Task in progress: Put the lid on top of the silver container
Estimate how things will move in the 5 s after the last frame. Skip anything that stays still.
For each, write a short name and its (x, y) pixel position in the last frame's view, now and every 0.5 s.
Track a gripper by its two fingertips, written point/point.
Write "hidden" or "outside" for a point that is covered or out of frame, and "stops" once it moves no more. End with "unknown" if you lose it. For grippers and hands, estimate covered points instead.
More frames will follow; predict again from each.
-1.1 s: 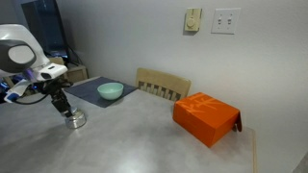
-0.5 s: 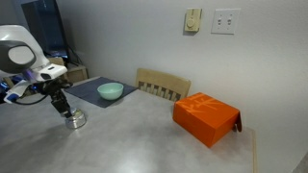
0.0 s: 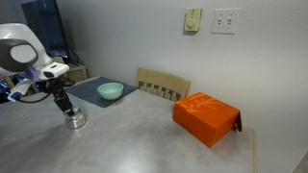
black robot gripper: (72, 115)/(70, 107) (74, 113)/(73, 105) (77, 111)/(75, 103) (77, 113)/(75, 105) (76, 114)/(74, 106) (75, 115)/(73, 107) (75, 115)/(73, 107) (74, 116)/(72, 108) (73, 117)/(71, 109) (73, 117)/(71, 109) (67, 116)/(65, 107)

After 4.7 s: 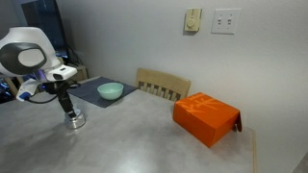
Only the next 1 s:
black robot gripper: (73, 117)/(71, 108) (61, 115)/(60, 106) (50, 113)/(49, 104)

